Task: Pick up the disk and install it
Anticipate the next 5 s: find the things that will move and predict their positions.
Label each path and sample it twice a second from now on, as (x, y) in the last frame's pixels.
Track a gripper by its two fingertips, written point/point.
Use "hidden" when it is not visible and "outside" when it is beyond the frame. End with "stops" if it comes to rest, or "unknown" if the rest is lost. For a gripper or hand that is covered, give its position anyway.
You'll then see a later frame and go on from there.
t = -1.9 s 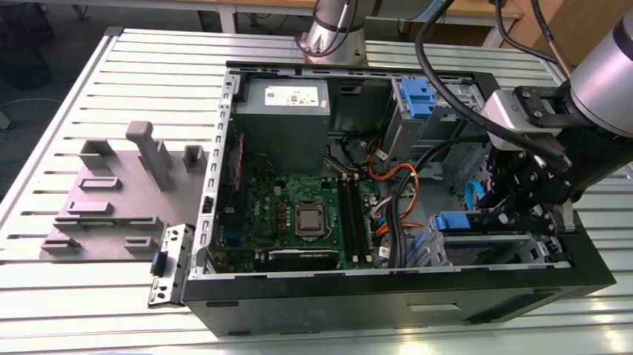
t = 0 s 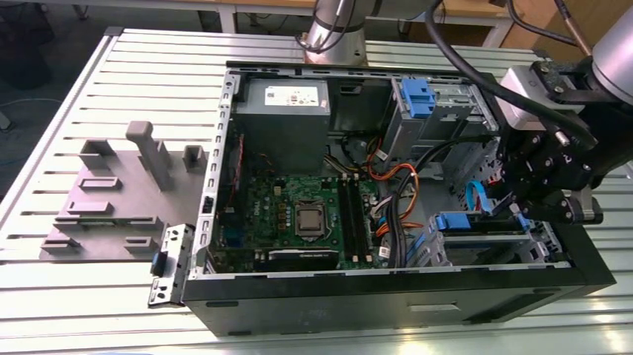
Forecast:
gripper: (497, 204)/(504, 220) (502, 204)/(509, 220) (505, 204)/(512, 219) (506, 202)/(513, 218) (508, 200)/(515, 216) (508, 200)/(515, 216) (510, 199)/(517, 214) (510, 197)/(517, 212) (506, 190)/(513, 205) (503, 185)/(509, 200) (503, 180)/(510, 194)

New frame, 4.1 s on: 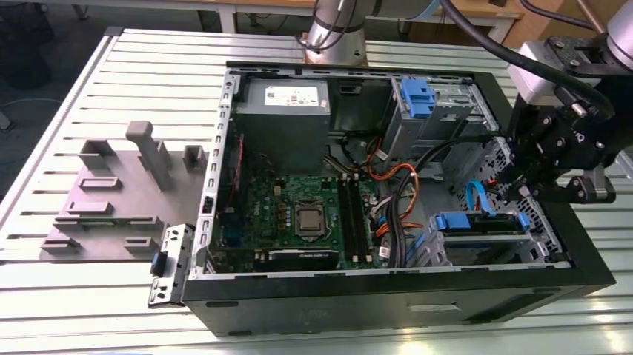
gripper: (505, 189)/(512, 204) (502, 184)/(509, 199) (504, 179)/(510, 194) (513, 179)/(520, 193) (521, 179)/(528, 193) (523, 182)/(530, 196) (522, 183)/(529, 197) (522, 184)/(528, 197) (524, 188)/(526, 193) stops

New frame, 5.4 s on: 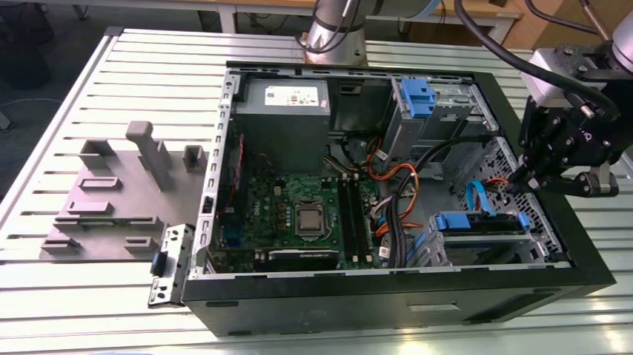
red and black power cable: (496, 185) (495, 189) (494, 192) (493, 195) (493, 197) (493, 200) stops
gripper: (519, 191)/(521, 196) (519, 195)/(521, 200) (519, 202)/(521, 207) (518, 207)/(521, 213) (517, 211)/(520, 217) (516, 215)/(519, 221) (516, 217)/(518, 222) (516, 217)/(518, 223) (513, 212)/(521, 228) stops

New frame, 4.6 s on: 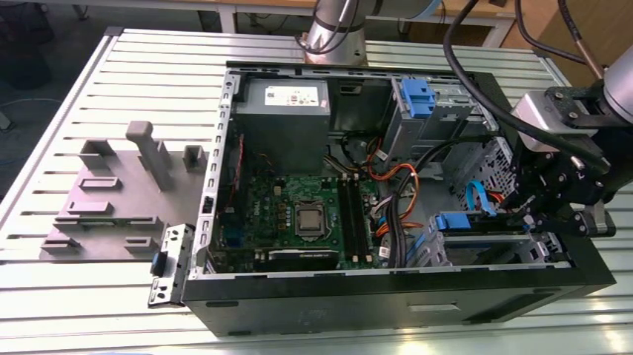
gripper: (511, 214)/(518, 230) (511, 215)/(518, 230) (512, 218)/(517, 227) (513, 220)/(516, 225) (515, 218)/(517, 223) (513, 218)/(515, 223) (510, 217)/(512, 222) stops

